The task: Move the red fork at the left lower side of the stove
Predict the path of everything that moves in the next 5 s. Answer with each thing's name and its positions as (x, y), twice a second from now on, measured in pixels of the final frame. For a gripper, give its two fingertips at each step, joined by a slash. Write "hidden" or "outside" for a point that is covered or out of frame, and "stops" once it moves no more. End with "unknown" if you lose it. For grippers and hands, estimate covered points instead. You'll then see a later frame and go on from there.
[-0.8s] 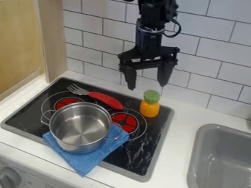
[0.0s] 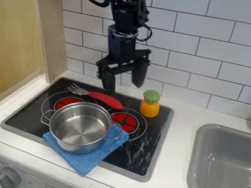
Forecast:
red-handled fork: (97, 97) (97, 97) (97, 97) (97, 97) (97, 97) (99, 94) (103, 85) (101, 78) (73, 80) (45, 87) (16, 112)
black robot gripper: (111, 94)/(138, 87) (102, 97)/(127, 88) (94, 101)/(116, 90) (91, 105)/(109, 95) (95, 103)/(105, 96) (97, 100)/(105, 94) (102, 92)/(111, 85) (100, 86)/(111, 79) (71, 90)/(83, 81) (42, 98)/(56, 88) (11, 119)/(29, 111)

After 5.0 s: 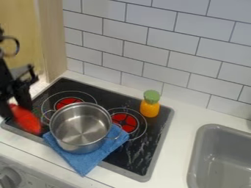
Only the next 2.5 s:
red-handled fork: (16, 112) (20, 123) (28, 125) (36, 126) stops
steel pot: (81, 127) (82, 127) (87, 125) (92, 124) stops
blue cloth: (85, 142) (86, 142) (88, 141) (91, 139) stops
black robot gripper: (11, 119)/(29, 111) (15, 136)/(32, 125) (24, 137)/(44, 123) (32, 138)/(55, 122) (28, 126)/(57, 110) (23, 114)/(56, 99)

